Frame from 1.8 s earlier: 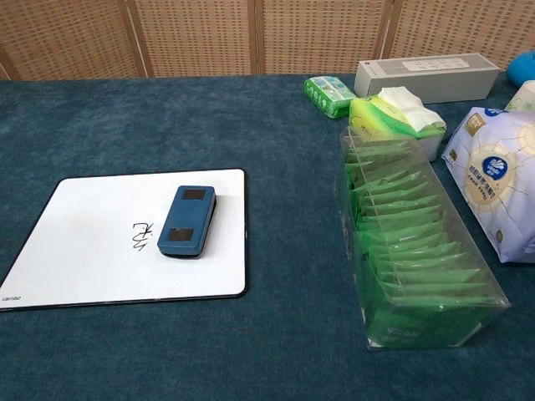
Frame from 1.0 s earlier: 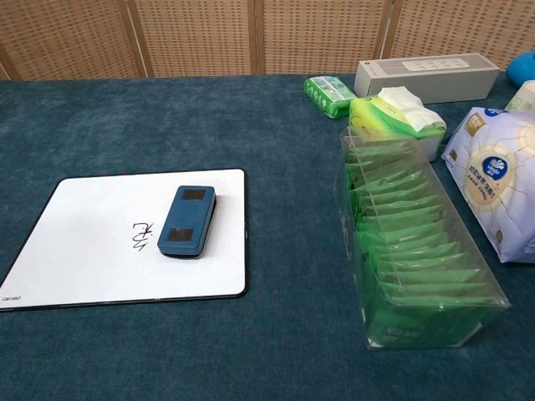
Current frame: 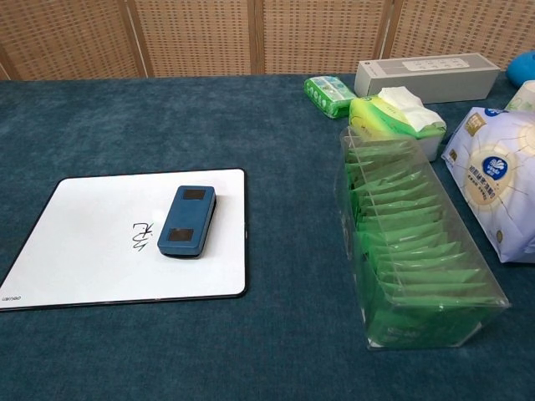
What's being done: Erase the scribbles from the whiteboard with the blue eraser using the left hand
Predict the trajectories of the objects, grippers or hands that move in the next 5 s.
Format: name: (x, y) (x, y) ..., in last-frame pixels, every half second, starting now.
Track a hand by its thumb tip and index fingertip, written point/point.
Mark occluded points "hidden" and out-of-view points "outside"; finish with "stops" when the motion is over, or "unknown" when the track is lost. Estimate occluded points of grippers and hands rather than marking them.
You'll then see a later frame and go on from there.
blue whiteboard eraser: (187, 221) (187, 221) (187, 221) (187, 221) (187, 221) (187, 221) (188, 221) (196, 221) (201, 221) stops
left robot hand: outside (42, 188)/(114, 124) (92, 203)/(165, 145) (142, 219)/(215, 169) (151, 225)/(223, 176) (150, 227)/(223, 178) (156, 231)/(230, 184) (177, 233)/(250, 185) (182, 229)/(243, 183) (179, 229)/(227, 191) (180, 231)/(220, 200)

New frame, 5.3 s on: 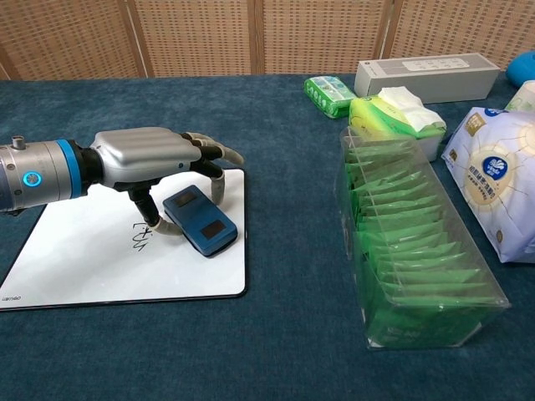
blue whiteboard eraser: (200, 221) (201, 219) (195, 208) (153, 198) (109, 205) (113, 213) (125, 221) (140, 233) (153, 224) (133, 208) (131, 220)
left robot hand: (181, 231)/(217, 203) (185, 230)/(219, 202) (179, 219)/(213, 190) (136, 209)/(170, 179) (92, 217)/(126, 187) (96, 226)/(131, 196) (110, 233)/(145, 204) (122, 245)/(159, 216) (135, 236)/(172, 206) (117, 219)/(150, 191) (115, 231)/(150, 204)

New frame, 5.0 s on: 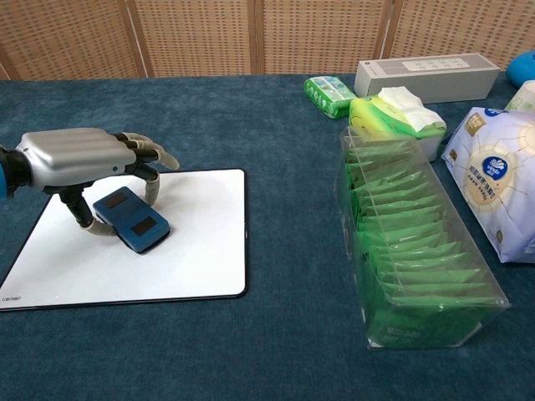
blue whiteboard eraser: (131, 220) (133, 223) (135, 220) (136, 227) (134, 226) (134, 225) (126, 241) (140, 241) (130, 226) (129, 201) (131, 219)
left robot hand: (115, 231)/(150, 204) (116, 235)/(152, 207) (119, 232)/(153, 205) (120, 240)/(154, 211) (118, 240)/(153, 210) (118, 239)/(153, 210) (110, 255)/(147, 225) (124, 255)/(160, 226) (115, 241)/(149, 211) (114, 214)/(147, 185) (116, 233)/(151, 204)

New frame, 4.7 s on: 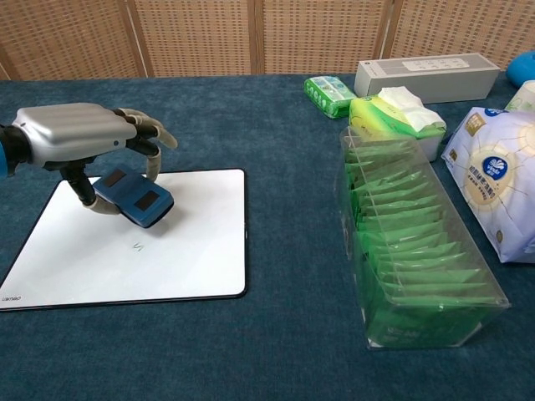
blue whiteboard eraser: (133, 196) (130, 234) (133, 229) (136, 227) (138, 238) (151, 226) (159, 211) (153, 220) (118, 238) (127, 217) (130, 229)
left robot hand: (119, 210)/(151, 180) (115, 248)/(151, 220) (117, 244)/(154, 216) (120, 242)/(156, 214) (123, 252)/(159, 224) (135, 241)/(172, 211) (145, 225)/(177, 196) (140, 236)/(173, 205) (102, 254)/(141, 223) (112, 234)/(149, 202) (115, 246)/(152, 215)

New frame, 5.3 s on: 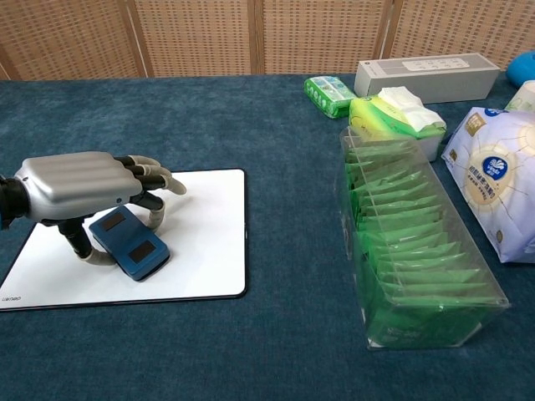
blue whiteboard eraser: (129, 242) (145, 257) (155, 264) (150, 259) (151, 261) (149, 253) (128, 213) (117, 175) (125, 198) (133, 228) (133, 239)
left robot hand: (115, 260)/(151, 229) (130, 277)/(169, 243) (140, 285)/(179, 249) (136, 279)/(173, 243) (138, 282)/(175, 245) (136, 273)/(173, 237) (116, 232)/(150, 196) (108, 195)/(140, 156) (116, 218)/(148, 182) (121, 248)/(156, 214) (121, 259)/(157, 225)

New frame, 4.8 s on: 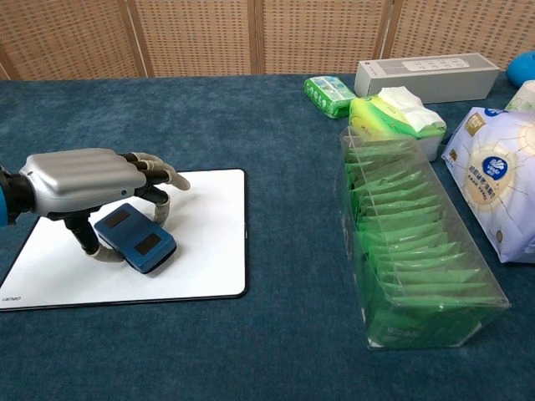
blue whiteboard eraser: (135, 238) (130, 241) (134, 244) (136, 243) (130, 230) (136, 242) (138, 252) (129, 230) (137, 234) (125, 244) (103, 228)
left robot hand: (123, 257)/(159, 224) (118, 261)/(155, 227) (116, 259)/(158, 226) (117, 257)/(156, 226) (114, 244)/(149, 214) (119, 256)/(155, 226) (119, 267)/(158, 235) (113, 246)/(148, 214) (121, 250)/(156, 218) (108, 260)/(145, 228) (84, 245)/(123, 211)

